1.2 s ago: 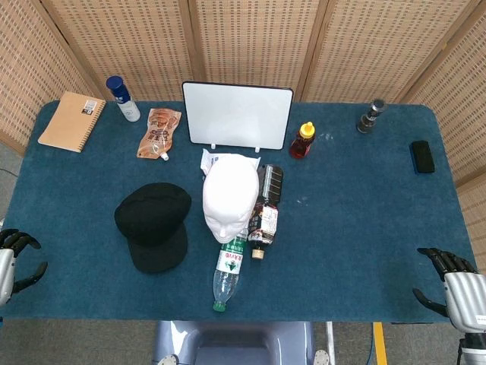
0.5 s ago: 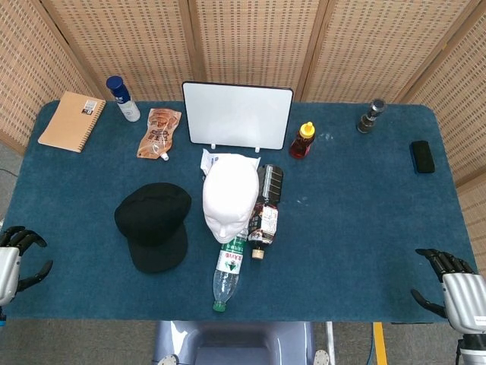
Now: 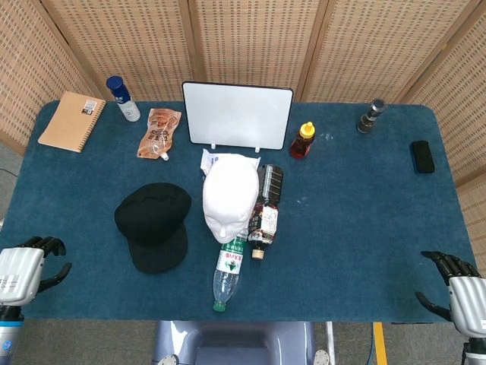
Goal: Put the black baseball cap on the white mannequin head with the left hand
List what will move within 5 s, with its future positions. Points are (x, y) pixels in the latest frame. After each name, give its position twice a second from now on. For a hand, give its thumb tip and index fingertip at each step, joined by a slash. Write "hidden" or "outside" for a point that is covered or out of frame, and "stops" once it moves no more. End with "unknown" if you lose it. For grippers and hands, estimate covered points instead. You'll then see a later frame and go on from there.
black baseball cap: (153, 226) (153, 226) (153, 226) (153, 226) (153, 226) (153, 222) (153, 207) (153, 191) (152, 184) (150, 177) (149, 166)
left robot hand: (71, 264)/(64, 254) (115, 273)/(112, 264) (142, 279)/(140, 269) (153, 276)/(151, 266) (158, 273)/(156, 263) (159, 266)/(157, 256) (160, 246)/(158, 235) (160, 223)/(158, 210) (155, 212)/(154, 196) (144, 203)/(142, 187) (135, 186)/(132, 174)
right robot hand: (416, 293)/(421, 253) (422, 294)/(428, 255) (426, 296)/(434, 256) (431, 297)/(439, 257) (435, 297)/(444, 257) (441, 297)/(451, 258) (448, 297)/(460, 258) (448, 296)/(461, 257) (447, 296)/(460, 256) (446, 295)/(457, 255) (444, 295)/(455, 255)

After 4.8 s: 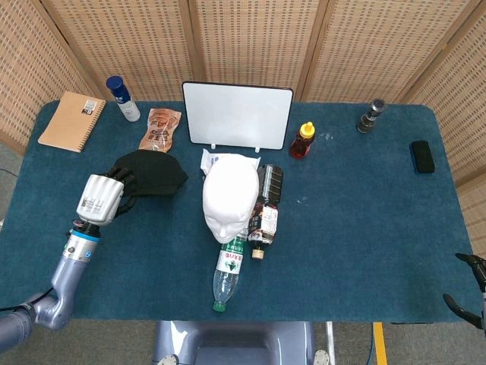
black baseball cap: (149, 173) (150, 154) (183, 134) (226, 135) (245, 161) (241, 181) (229, 187) (226, 191) (226, 195) stops
left robot hand: (137, 193)/(134, 181) (131, 176)/(128, 164) (156, 161)/(151, 148) (202, 164)/(200, 150) (226, 192)/(227, 181) (213, 211)/(214, 201) (199, 217)/(199, 208) (196, 221)/(196, 212) (194, 224)/(197, 216) (194, 221)/(198, 212) (179, 222)/(189, 203)

